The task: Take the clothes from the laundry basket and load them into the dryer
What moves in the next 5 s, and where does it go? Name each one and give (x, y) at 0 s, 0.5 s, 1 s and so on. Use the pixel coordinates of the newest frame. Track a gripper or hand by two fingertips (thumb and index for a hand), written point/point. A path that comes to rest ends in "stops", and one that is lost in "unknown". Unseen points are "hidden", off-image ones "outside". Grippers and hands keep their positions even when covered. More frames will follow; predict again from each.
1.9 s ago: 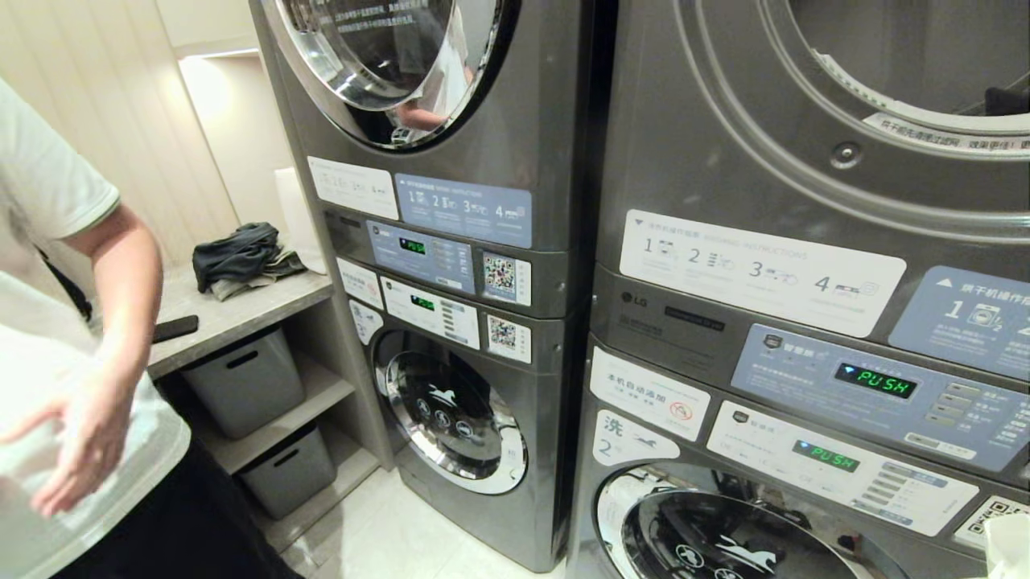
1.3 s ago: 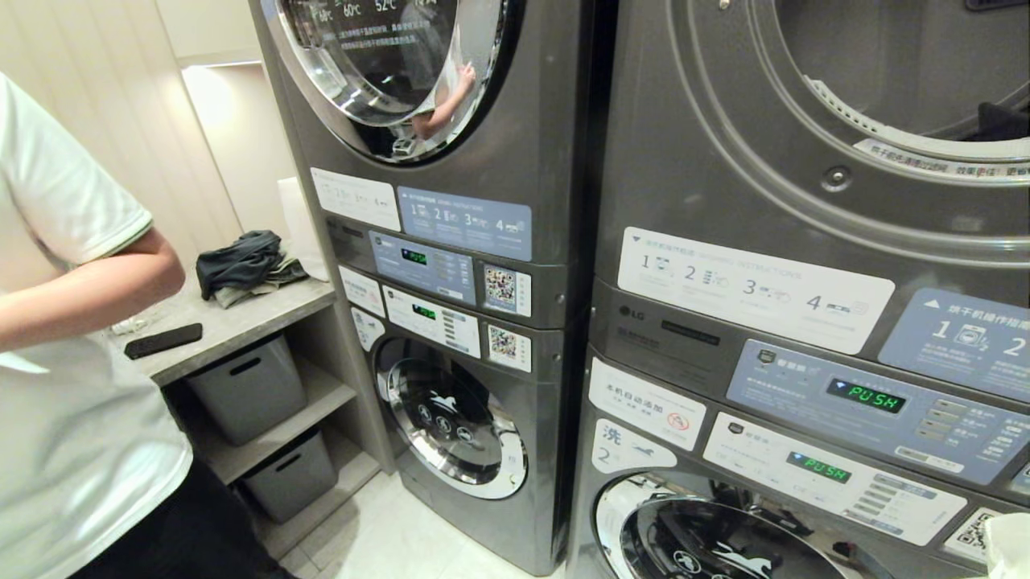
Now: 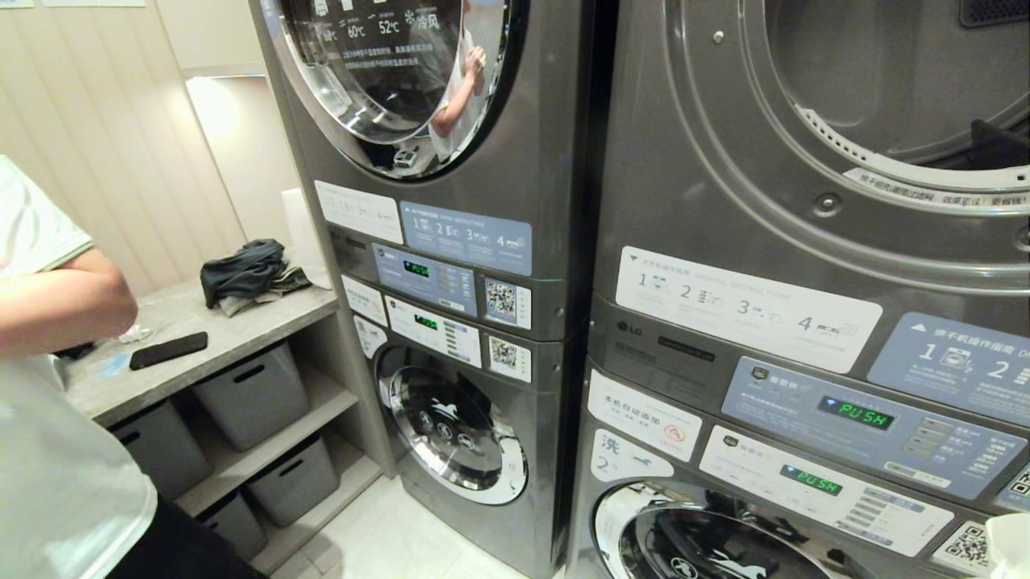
white garment: (1014, 556) (1014, 556) (1014, 556) (1013, 556) (1001, 540) (963, 410) (930, 109) (907, 109) (887, 114) (880, 125) hidden
right gripper: outside outside outside outside outside outside outside outside (884, 28)/(906, 34) (911, 39)/(933, 45) outside
hand on the left: outside outside outside outside outside outside outside outside outside (166, 253)/(193, 266) (221, 251)/(243, 273)

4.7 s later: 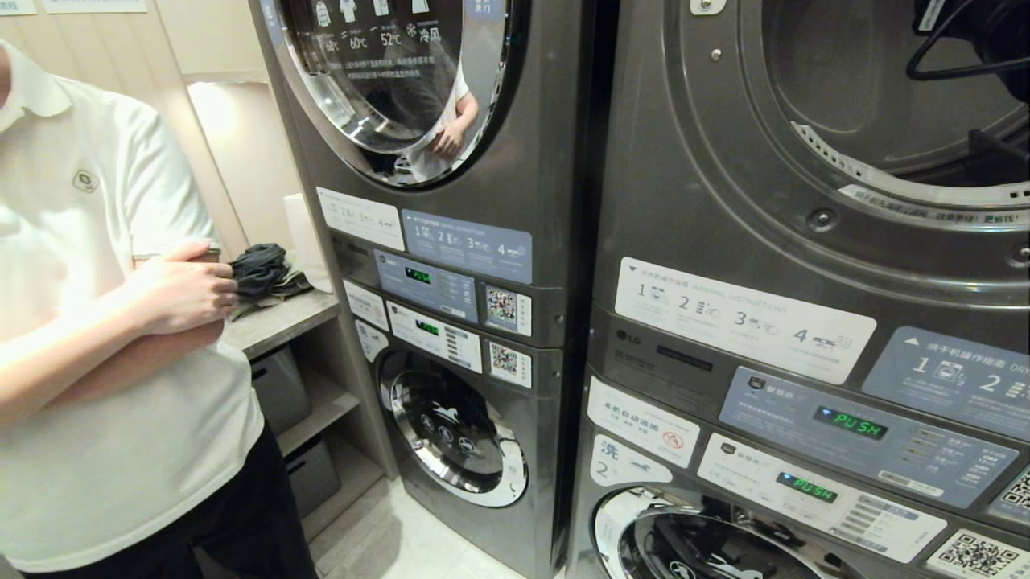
white garment: hidden hidden hidden hidden hidden hidden hidden hidden hidden (517, 164) (470, 164)
round glass dryer door: hidden hidden hidden hidden hidden hidden hidden hidden hidden (990, 77) (950, 77)
hand on the left: (211, 244)/(232, 269) (225, 255)/(247, 276) (219, 272)/(240, 291) (223, 263)/(243, 283) (221, 265)/(242, 284) (210, 268)/(231, 287) outside outside outside outside outside

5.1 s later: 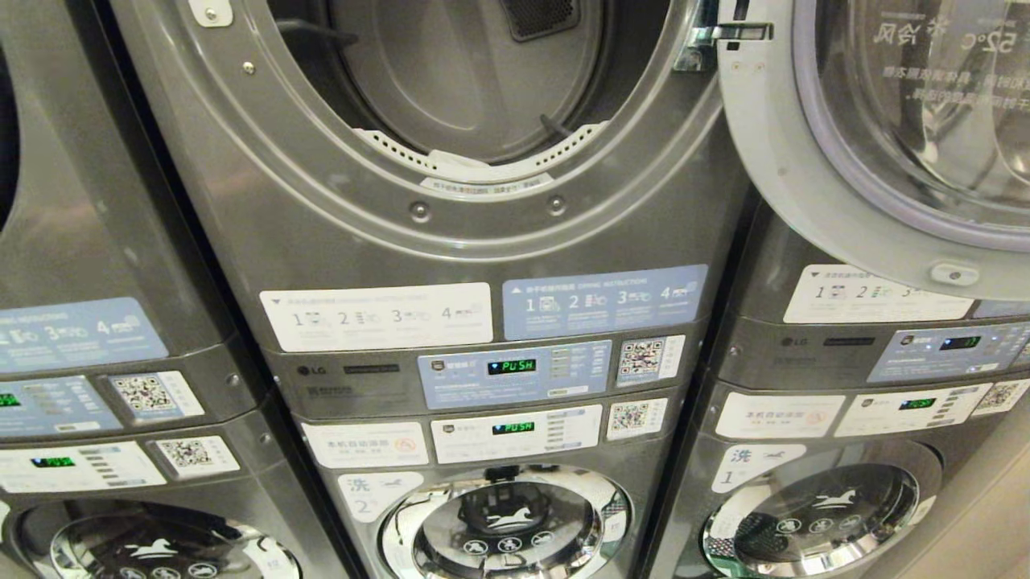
round glass dryer door: (942, 77) (945, 76) (909, 61) (902, 56) stops
hand on the right: outside outside outside outside outside outside outside outside outside (45, 566)/(67, 563) (60, 545)/(79, 543)

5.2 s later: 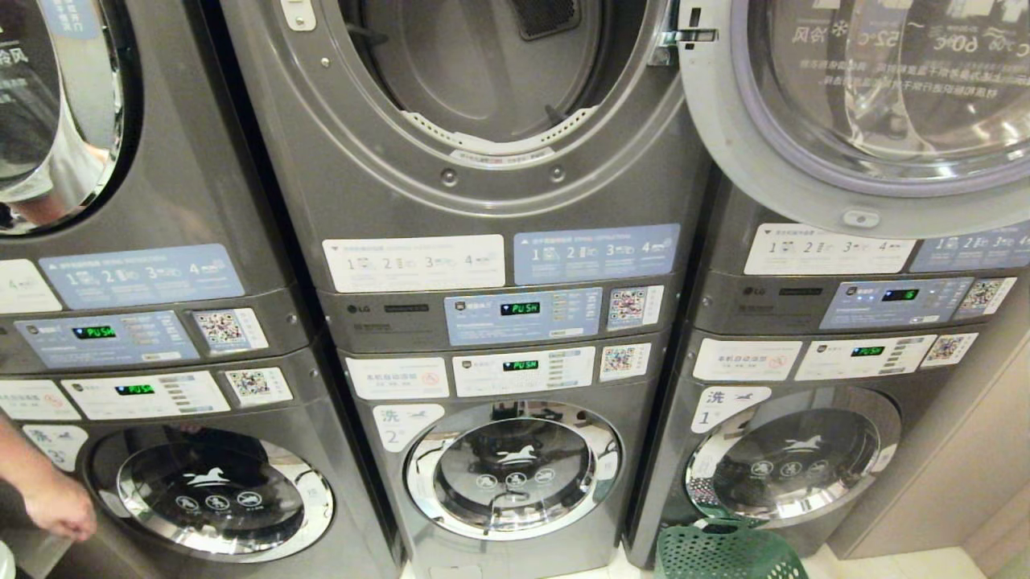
hand on the right: (66, 537)/(84, 536) (16, 577)/(35, 576) outside outside outside outside outside outside outside outside outside

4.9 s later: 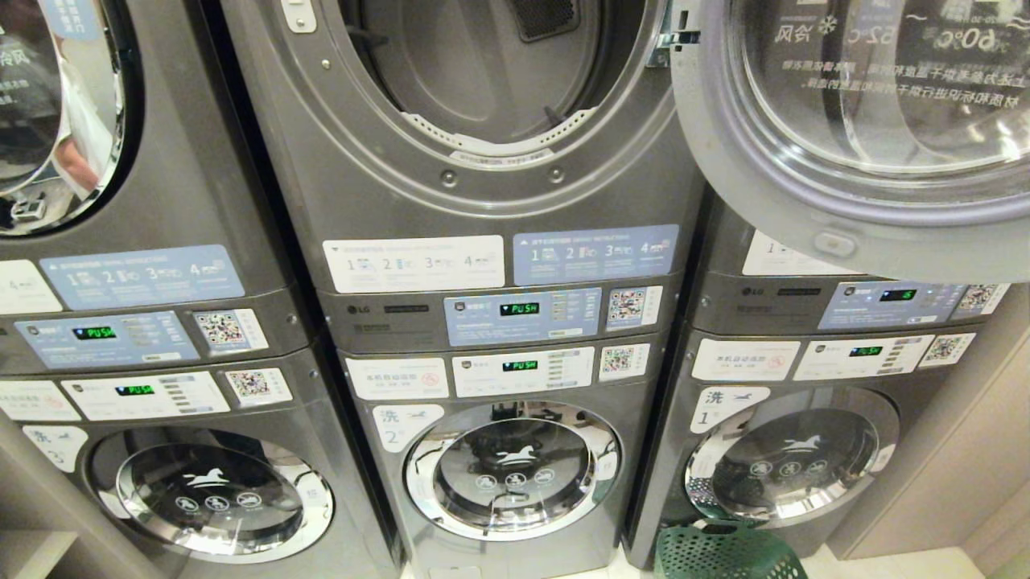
round glass dryer door: (885, 64) (879, 69) (869, 74) (852, 80) (795, 83) (624, 79) (546, 66) (514, 48) (491, 35) stops
right gripper: outside outside outside outside outside (610, 201)/(605, 217) (652, 191)/(648, 207) (716, 176)/(711, 191) (763, 166)/(758, 180) outside outside

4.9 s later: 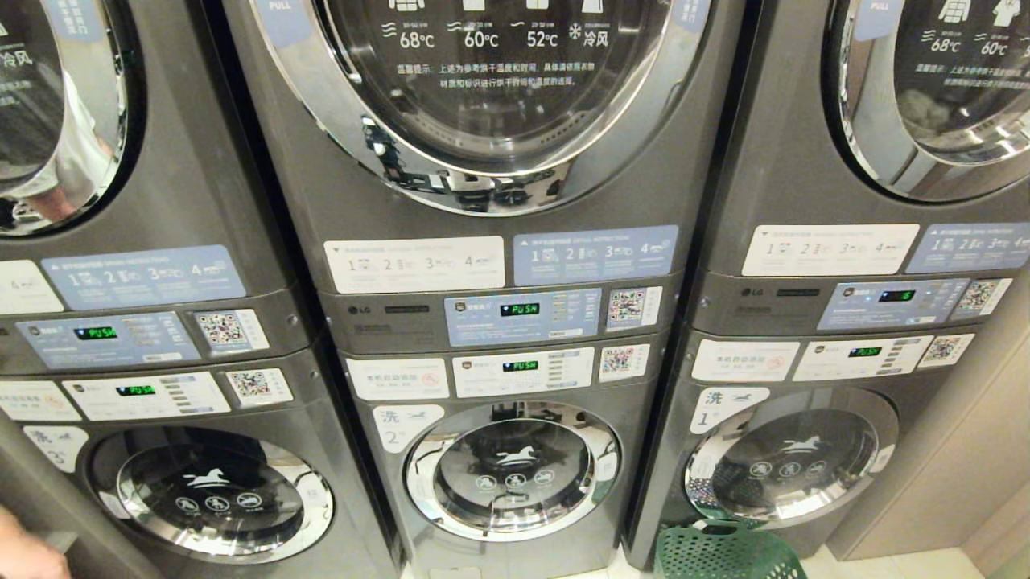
round glass dryer door: (491, 35) (491, 35) (491, 35) (484, 37) (475, 40) stops
hand on the right: (32, 577)/(56, 576) (46, 550)/(67, 547) (16, 158)/(10, 119) outside outside outside outside outside outside outside outside

